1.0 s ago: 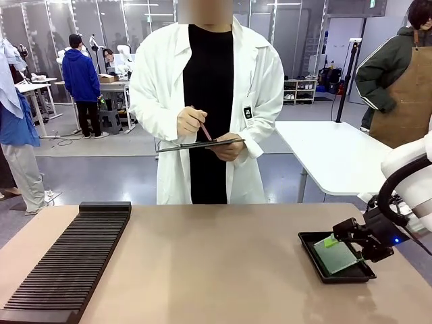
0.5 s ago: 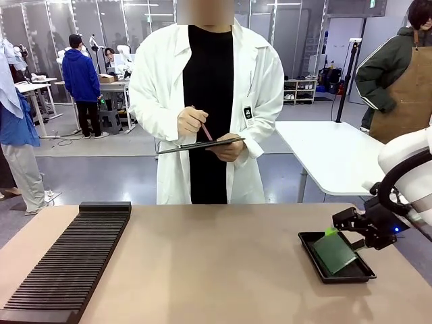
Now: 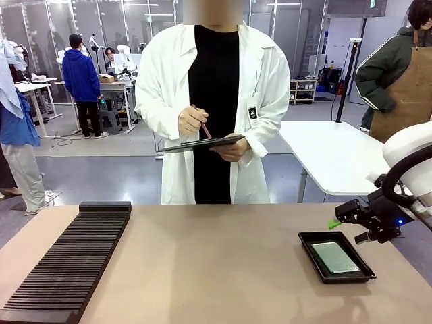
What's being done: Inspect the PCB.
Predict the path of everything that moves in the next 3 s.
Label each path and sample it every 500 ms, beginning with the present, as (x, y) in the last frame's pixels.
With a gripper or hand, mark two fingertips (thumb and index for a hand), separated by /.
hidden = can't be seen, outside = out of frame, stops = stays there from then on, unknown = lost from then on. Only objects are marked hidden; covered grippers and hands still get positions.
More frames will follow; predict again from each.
human hand on the left: (208, 115)/(205, 122) (200, 107)/(200, 113) (183, 120)/(181, 126) (176, 124)/(175, 131) (182, 130)/(178, 128) (205, 126)/(203, 134) (216, 130)/(208, 134)
human hand on the right: (224, 138)/(210, 148) (235, 143)/(230, 152) (247, 153)/(245, 162) (246, 150)/(246, 160) (242, 144)/(240, 154) (234, 139)/(229, 147) (248, 134)/(235, 144)
robot's right gripper: (355, 241)/(331, 225) (355, 241)/(331, 225) (355, 241)/(331, 225) (353, 238)/(329, 221) (382, 212)/(369, 178) (431, 220)/(431, 175) (429, 227)/outside

